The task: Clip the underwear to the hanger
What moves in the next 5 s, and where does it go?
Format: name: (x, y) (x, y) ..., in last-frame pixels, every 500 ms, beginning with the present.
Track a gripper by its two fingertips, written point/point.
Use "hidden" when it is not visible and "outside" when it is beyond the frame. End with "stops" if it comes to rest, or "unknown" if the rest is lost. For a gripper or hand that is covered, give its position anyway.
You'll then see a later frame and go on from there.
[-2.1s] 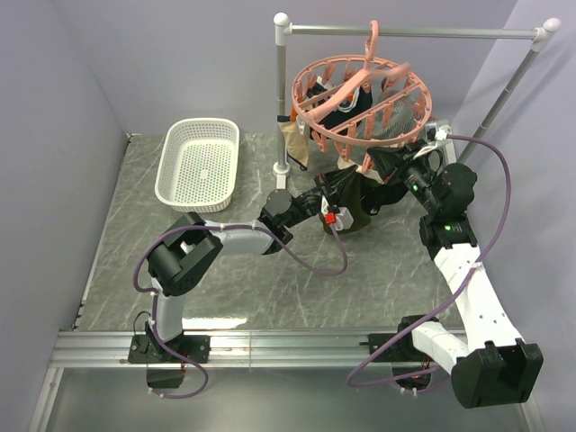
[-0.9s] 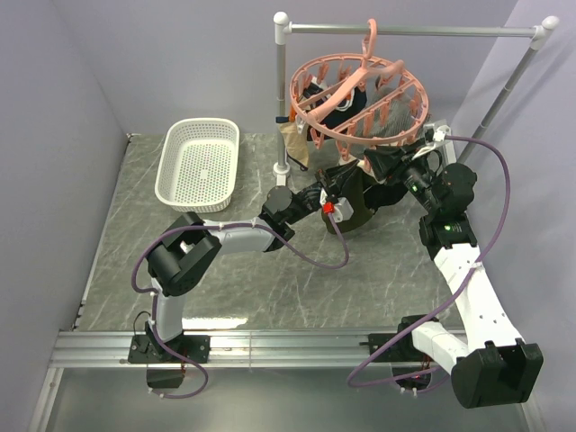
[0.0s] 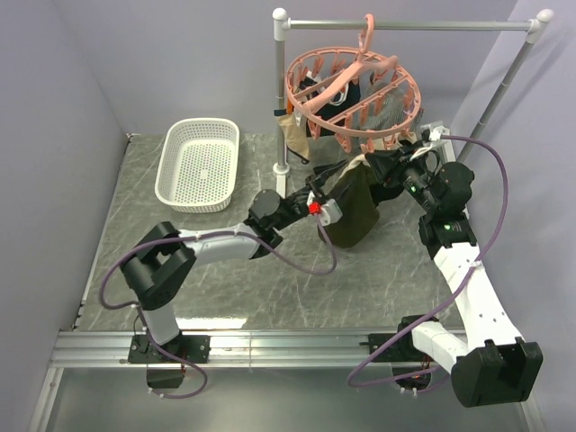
olive green underwear with cream waistband: (354, 202) (344, 177) (348, 187) (347, 183) (350, 183) (355, 187) (359, 188) (364, 187) (367, 182) (365, 186) (363, 180)
beige underwear with dark trim: (293, 136) (288, 125) (290, 128) (290, 126) (290, 128) (292, 133) (292, 135) stops
gray striped underwear: (387, 108) (383, 102) (388, 105) (385, 103) (381, 103) (375, 104) stops
navy underwear with white trim: (329, 101) (329, 88) (331, 94) (330, 91) (327, 93) (321, 96) (316, 96) stops
robot's left gripper: (348, 162)/(356, 177) (310, 164)/(321, 180) (292, 147)/(301, 156) (308, 164)/(317, 176) (309, 160)/(320, 167) (331, 169)/(340, 177) (358, 193)/(360, 196) (336, 189)/(342, 197) (322, 180)/(332, 193) (318, 143)/(334, 160) (324, 136)/(339, 147)
robot's right gripper: (367, 153)/(374, 150) (369, 153)/(379, 150) (378, 144)/(388, 141) (386, 136)/(397, 133) (391, 137)/(402, 134) (385, 169)/(396, 165) (385, 175)/(393, 172) (384, 184)/(392, 183) (381, 184)/(388, 182) (369, 163)/(390, 155) (368, 159)/(387, 153)

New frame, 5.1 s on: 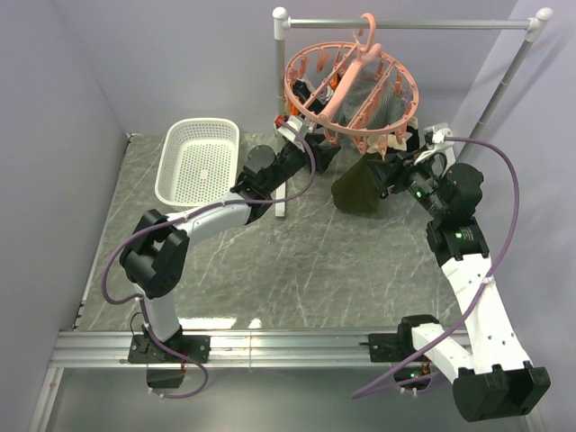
olive green underwear with cream waistband: (363, 179) (365, 182) (369, 181) stops
gray striped underwear: (373, 101) (373, 102) (370, 106) stops
robot's left gripper: (326, 136)/(339, 146) (335, 140)/(340, 144) (337, 145)/(341, 149) (342, 150)/(346, 154) (341, 150)/(345, 154) (346, 152)/(350, 156) (345, 152)/(354, 162) (348, 156)/(349, 157) stops
robot's right gripper: (367, 160)/(384, 155) (354, 148)/(362, 146) (343, 147)/(349, 146) (347, 157)/(355, 155) (350, 151)/(358, 149) (351, 144)/(356, 144) (353, 141)/(353, 141) (348, 142)/(348, 142) (344, 152)/(355, 148) (338, 146)/(350, 143) (337, 142)/(349, 140)

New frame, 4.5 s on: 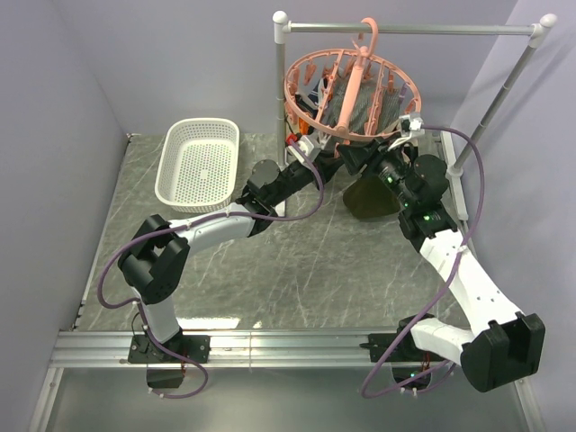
beige underwear with dark trim: (300, 145) (300, 145) (300, 146) (300, 149) (299, 151) (298, 151) (299, 150) (300, 152) (300, 155) (300, 159) (297, 160)
gray striped underwear: (367, 108) (366, 108) (364, 109) (366, 111) (368, 115) (369, 117) (367, 115) (365, 114) (365, 117) (365, 121) (364, 124)
navy underwear with white trim: (314, 103) (314, 103) (314, 103) (315, 104) (316, 106) (316, 108) (316, 107) (316, 108) (316, 111) (317, 115) (316, 118)
robot's left gripper: (344, 155)/(346, 158) (344, 154)/(347, 157) (347, 155)/(349, 158) (346, 157)/(353, 165) (342, 159)/(351, 170) (346, 156)/(349, 159) (346, 155)/(349, 159) (348, 157)/(351, 160) (345, 156)/(355, 169) (317, 188)/(327, 200) (351, 205)/(359, 212)

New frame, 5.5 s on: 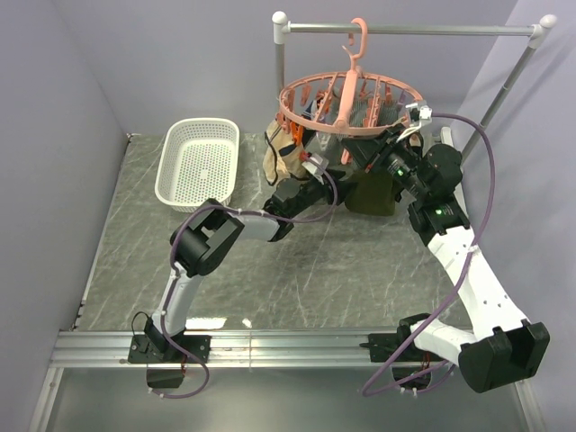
beige underwear with dark trim: (285, 157) (291, 158) (291, 158) (291, 161) (292, 164) (291, 166) (294, 168) stops
robot's left gripper: (345, 174)/(356, 183) (340, 164)/(354, 176) (350, 154)/(363, 167) (369, 185)/(377, 203) (381, 166)/(390, 183) (376, 186)/(376, 186) (368, 196)/(368, 196) (365, 199)/(365, 199) (386, 203)/(386, 203) (394, 197)/(395, 202) (367, 212)/(369, 225)

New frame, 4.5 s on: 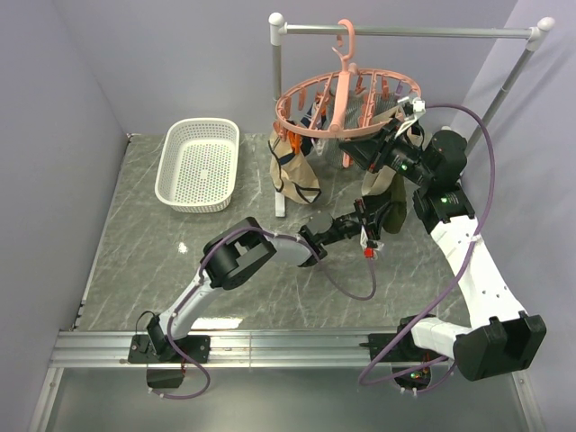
olive green underwear with cream waistband: (387, 185) (378, 185) (373, 183) (373, 184) (372, 186) (373, 187) (375, 188) (375, 188) (373, 182) (378, 182) (383, 183)
beige underwear with dark trim: (292, 170) (293, 172) (291, 169) (288, 167) (280, 167) (277, 166) (280, 166) (282, 168) (288, 171) (288, 169) (289, 166)
gray striped underwear: (356, 130) (355, 131) (349, 135) (348, 136) (350, 137) (351, 138) (350, 138) (349, 137) stops
navy underwear with white trim: (311, 123) (311, 124) (310, 126) (308, 128) (307, 131) (305, 133) (304, 133) (304, 133) (304, 130) stops
robot's left gripper: (395, 196)/(396, 200) (370, 213)/(372, 225) (345, 175)/(352, 187) (348, 160)/(363, 181) (347, 156)/(361, 178) (357, 157)/(366, 183) (366, 166)/(370, 188) (359, 184)/(359, 184) (360, 180)/(360, 180) (339, 187)/(339, 187) (354, 181)/(354, 181)

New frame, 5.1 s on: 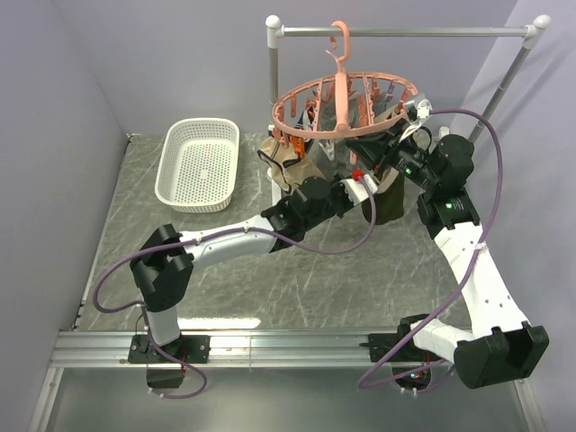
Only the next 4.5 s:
olive green underwear with cream waistband: (384, 183) (364, 184) (364, 185) (364, 187) (362, 187) (360, 189) (361, 190) (362, 189) (360, 189) (355, 185)
pink round clip hanger: (346, 101) (346, 101) (345, 102) (345, 103) (346, 103) (346, 104) (350, 103) (355, 103) (360, 103) (362, 103)
beige underwear with dark trim: (289, 166) (287, 165) (287, 169) (291, 170) (292, 170) (296, 170) (299, 169) (305, 167) stops
gray striped underwear: (345, 136) (345, 136) (345, 136) (347, 134) (348, 134) (351, 132) (360, 129) (367, 126) (371, 125) (372, 125)
navy underwear with white trim: (304, 127) (304, 126) (304, 129) (305, 129) (306, 129) (308, 128) (312, 127) (317, 126) (322, 126) (324, 127)
robot's left gripper: (359, 186)/(359, 186) (346, 187)/(346, 187) (344, 174)/(344, 174) (353, 172)/(353, 172) (350, 172)/(350, 172) (352, 172)/(352, 172) (354, 171)/(354, 171) (355, 171)/(355, 171) (352, 169)/(352, 169) (348, 164)/(348, 164)

